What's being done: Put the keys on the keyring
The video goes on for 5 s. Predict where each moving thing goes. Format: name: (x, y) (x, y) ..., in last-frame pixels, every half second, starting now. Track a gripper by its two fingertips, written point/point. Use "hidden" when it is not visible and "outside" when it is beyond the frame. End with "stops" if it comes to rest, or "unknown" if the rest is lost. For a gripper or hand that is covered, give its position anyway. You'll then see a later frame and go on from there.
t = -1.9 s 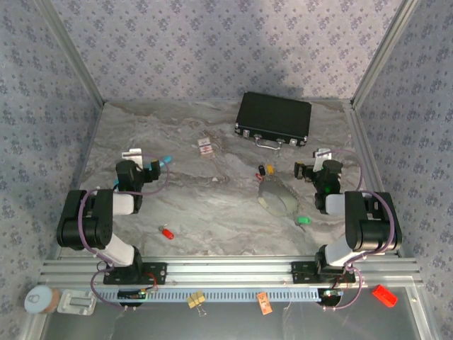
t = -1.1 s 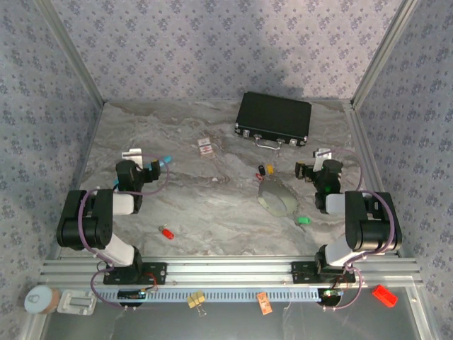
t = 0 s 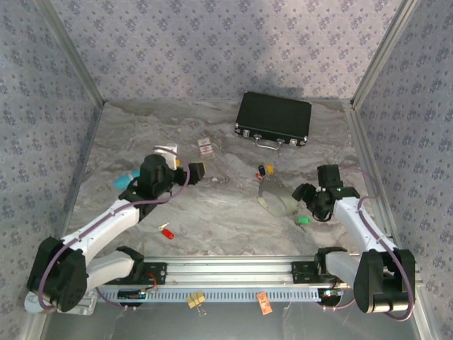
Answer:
metal keyring plate with tagged keys: (277, 196) (277, 196) (277, 196) (277, 196) (269, 194) (253, 190) (241, 192) (228, 194) (227, 196) (228, 198) (229, 200)
robot's left gripper: (180, 162)/(201, 164) (190, 172)/(212, 173) (190, 172)/(211, 173) (189, 173)/(210, 173) (187, 171)/(208, 171) (177, 172)/(200, 172) (178, 172)/(197, 178) (200, 176)/(210, 188) (215, 174)/(224, 200) (224, 181)/(229, 208) (228, 187)/(230, 212)
robot's right gripper: (297, 197)/(312, 210) (298, 204)/(306, 211) (298, 209)/(304, 214) (298, 210)/(300, 212) (299, 207)/(299, 207) (273, 185)/(273, 185) (246, 179)/(247, 178) (236, 180)/(236, 180) (233, 183)/(233, 183) stops

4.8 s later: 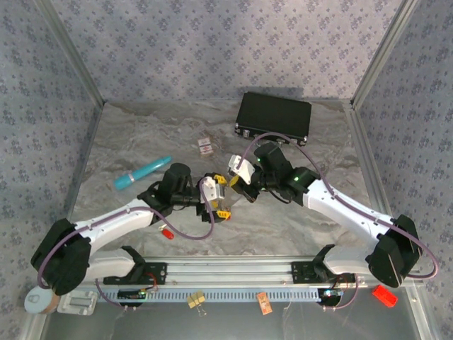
metal keyring plate with tagged keys: (229, 199) (230, 202) (229, 203) (228, 204) (227, 205) stops
robot's left gripper: (227, 186)/(230, 212) (227, 191)/(228, 213) (228, 195)/(228, 217) (220, 191)/(222, 210) (216, 183)/(219, 196) (223, 191)/(225, 201) (226, 196)/(226, 197) (224, 197)/(224, 197) (224, 198)/(224, 198) (224, 197)/(225, 200) (222, 194)/(223, 200)
robot's right gripper: (231, 185)/(231, 185) (231, 183)/(231, 183) (231, 183)/(231, 183) (231, 183)/(231, 183) (229, 191)/(229, 191) (229, 194)/(229, 194) (228, 196)/(228, 196) (235, 201)/(237, 193) (228, 201)/(229, 196) stops

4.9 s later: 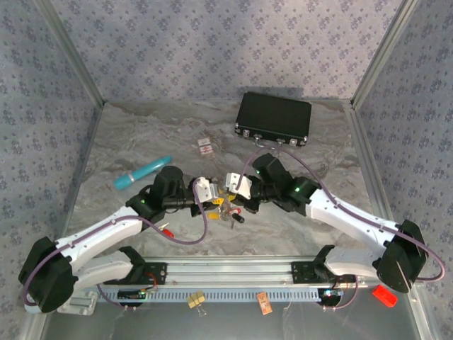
robot's right gripper: (229, 198)/(229, 197) (227, 199)/(227, 199) (235, 198)/(236, 192) (230, 200)/(231, 194) (228, 199)/(228, 199) (227, 199)/(227, 199) (226, 202)/(226, 199) (229, 203)/(229, 197) (227, 200)/(227, 200) (225, 200)/(225, 200) (231, 201)/(232, 195)

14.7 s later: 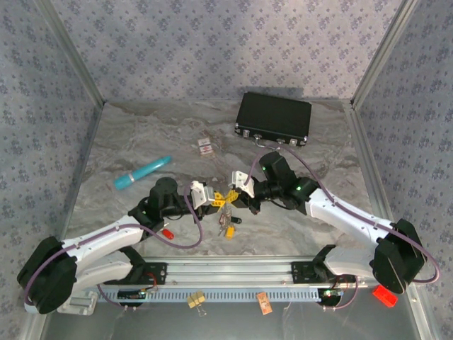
metal keyring plate with tagged keys: (226, 214) (220, 207) (214, 200) (209, 194) (206, 192) (206, 189) (206, 188) (206, 188) (207, 188) (209, 191) (210, 193)
key with red tag: (166, 232) (166, 232) (166, 232) (166, 232) hidden hidden hidden hidden hidden (239, 230) (242, 229)
robot's left gripper: (225, 200)/(225, 202) (224, 201)/(224, 201) (214, 188)/(214, 188) (199, 175)/(199, 175) (194, 172)/(194, 172) (192, 170)/(192, 170) (190, 169)/(190, 169) (190, 168)/(190, 168) (192, 170)/(192, 170) (200, 173)/(200, 173) (207, 178)/(207, 178)
robot's right gripper: (227, 201)/(227, 200) (229, 202)/(230, 194) (228, 207)/(229, 197) (204, 235)/(205, 225) (178, 240)/(180, 230) (157, 237)/(160, 227) (155, 232)/(159, 224) (168, 230)/(169, 228) (207, 226)/(207, 226) (240, 219)/(246, 215) (254, 217)/(263, 217)

